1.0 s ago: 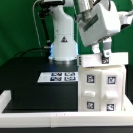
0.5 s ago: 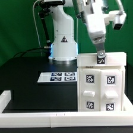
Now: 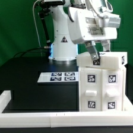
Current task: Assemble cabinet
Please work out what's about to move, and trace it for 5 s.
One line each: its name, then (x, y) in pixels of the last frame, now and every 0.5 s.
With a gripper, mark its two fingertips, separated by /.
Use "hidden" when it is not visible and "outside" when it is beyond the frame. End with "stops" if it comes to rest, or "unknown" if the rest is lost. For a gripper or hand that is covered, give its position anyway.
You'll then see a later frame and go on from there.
gripper: (107, 57)/(98, 59) (109, 55)/(96, 58) (112, 46)/(98, 48) (104, 49)/(110, 46) (100, 50)/(117, 45) (93, 51)/(124, 45) (92, 52)/(123, 46) (93, 54)/(115, 49) (93, 59)/(113, 54) (92, 63)/(111, 57) (94, 62)/(109, 58)

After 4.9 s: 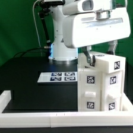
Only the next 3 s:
white cabinet top: (101, 61) (102, 61) (100, 61) (101, 61) (104, 61) (103, 62) (101, 62)
gripper: (94, 62)/(109, 58) (92, 61)/(113, 58) (91, 60)/(112, 59) (92, 60)/(109, 60) (98, 59)/(107, 60) (102, 59)/(103, 61) (103, 59)/(98, 62)

